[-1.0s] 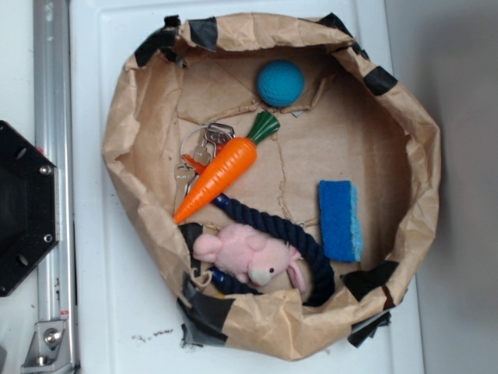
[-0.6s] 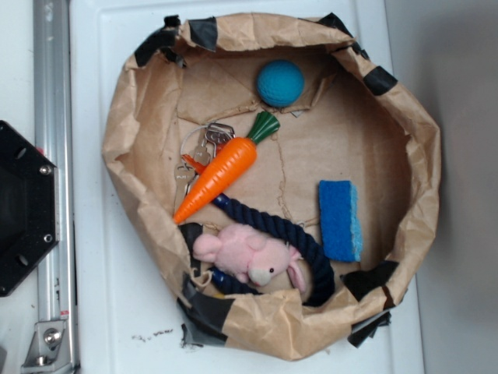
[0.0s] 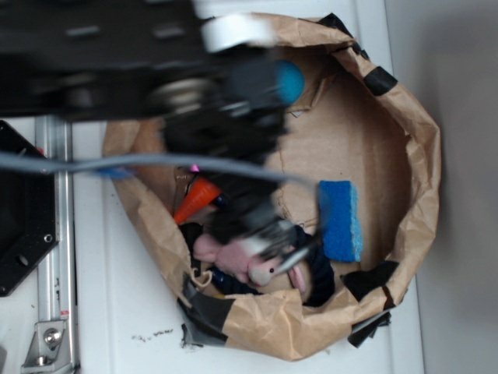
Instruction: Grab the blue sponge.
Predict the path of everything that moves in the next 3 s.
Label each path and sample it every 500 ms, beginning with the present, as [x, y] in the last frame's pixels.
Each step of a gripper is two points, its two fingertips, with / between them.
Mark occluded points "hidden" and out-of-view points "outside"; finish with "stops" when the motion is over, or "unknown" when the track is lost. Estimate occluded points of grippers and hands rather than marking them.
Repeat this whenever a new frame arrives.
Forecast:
blue sponge: [340, 221] [339, 221] [336, 221] [332, 221] [324, 226] [314, 233] [308, 237]
pink plush bunny: [248, 256] [248, 255] [248, 255] [248, 255] [242, 253] [234, 252] [230, 251]
dark blue rope: [282, 250] [282, 250] [282, 250] [282, 250] [275, 250] [267, 250] [262, 250]
black robot gripper: [214, 204]/[179, 148] [308, 185]/[258, 141] [313, 193]/[267, 146] [318, 201]/[275, 151] [322, 212]/[279, 164] [325, 223]/[282, 178] [327, 230]/[284, 187]

